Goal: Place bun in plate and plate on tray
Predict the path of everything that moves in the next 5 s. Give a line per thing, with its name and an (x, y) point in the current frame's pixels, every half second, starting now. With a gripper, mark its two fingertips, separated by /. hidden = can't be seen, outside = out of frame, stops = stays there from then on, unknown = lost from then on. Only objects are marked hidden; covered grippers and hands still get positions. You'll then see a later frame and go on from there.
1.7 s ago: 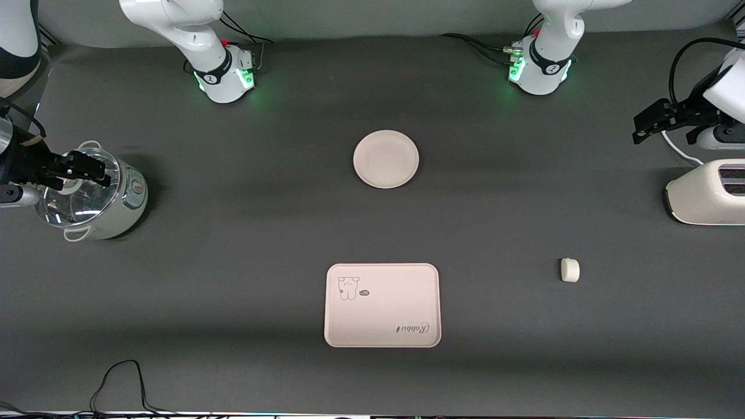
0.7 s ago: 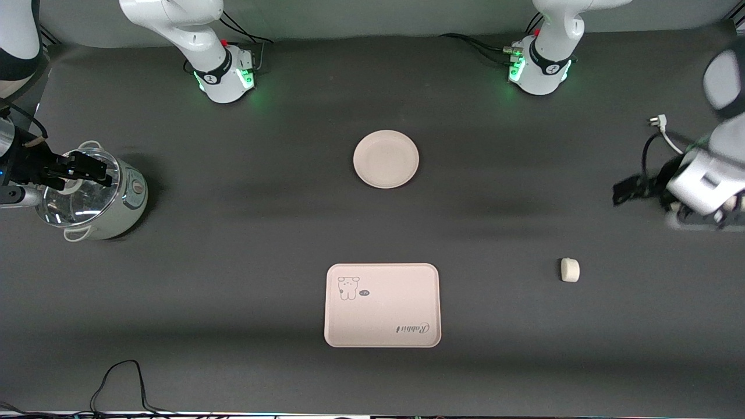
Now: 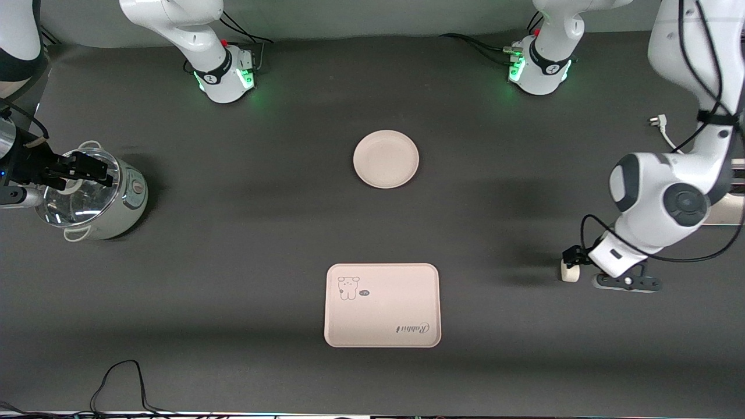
robot's left gripper: (570, 265)/(607, 268) (552, 270)/(585, 272) (558, 273)/(575, 274) (568, 272)/(570, 272) (525, 214)/(529, 214) (434, 153)/(438, 153) (391, 146)/(396, 146) (381, 166)/(385, 165) (375, 166)/(385, 163) (369, 170)/(392, 164) (367, 171)/(394, 163)

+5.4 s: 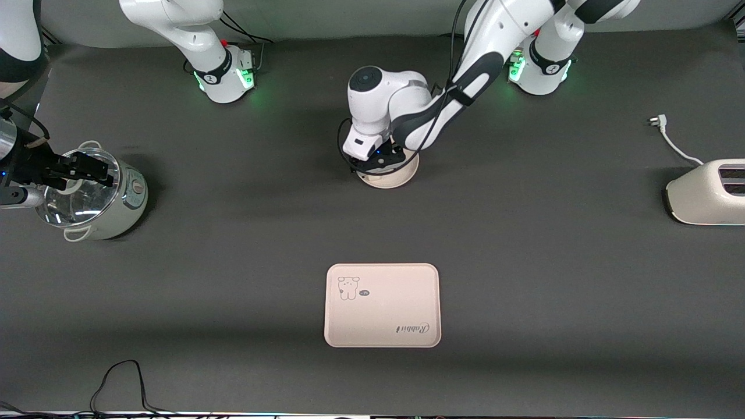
robot's left gripper: (363, 175)/(392, 167) (372, 181)/(406, 173) (464, 202)/(508, 200) (537, 217)/(583, 212) (612, 191)/(666, 191) (641, 167)/(695, 171) stops
robot's right gripper: (67, 185)/(110, 182) (69, 185)/(112, 182) (119, 179)/(161, 175) (216, 141)/(258, 139) (286, 112)/(325, 106) (312, 99)/(350, 92) (320, 128)/(353, 123) (330, 154)/(359, 151) (337, 161)/(365, 158) (337, 162)/(363, 159) (343, 164)/(359, 162)

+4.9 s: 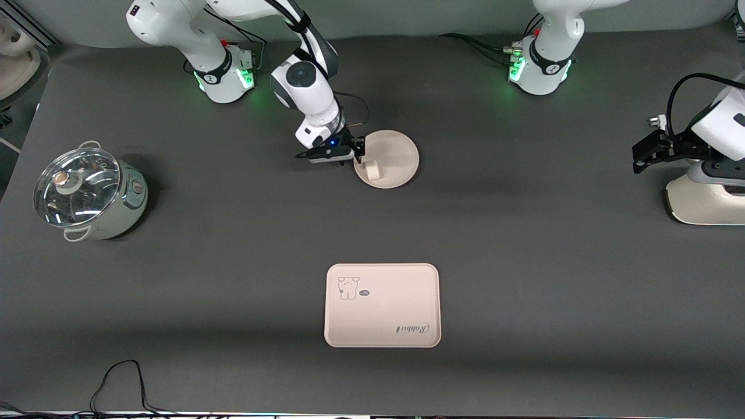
small white bun: (372, 170) (372, 170) (371, 170) (368, 175) (366, 177) (363, 183) (360, 208) (362, 272) (364, 295) (363, 305) (363, 305)
round beige plate: (387, 159) (387, 159) (385, 159) (383, 166) (383, 168) (382, 175) (381, 201) (385, 265) (387, 289) (383, 300) (383, 301)
robot's right gripper: (343, 163)/(359, 161) (343, 168)/(358, 166) (346, 168)/(357, 167) (351, 168)/(353, 168) (351, 169)/(352, 169) (346, 158)/(347, 158) (342, 198)/(343, 198) (345, 263)/(346, 263) (348, 286)/(349, 286) (347, 293)/(349, 293) (336, 290)/(360, 294)

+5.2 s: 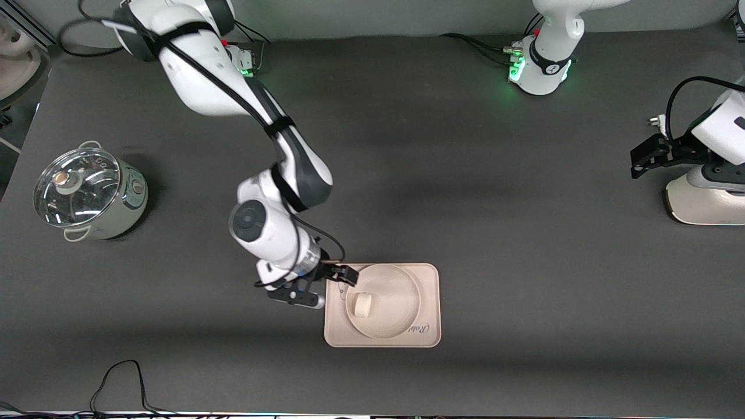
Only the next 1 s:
robot's right gripper: (323, 279)/(353, 284) (243, 236)/(278, 243) (125, 185)/(164, 186)

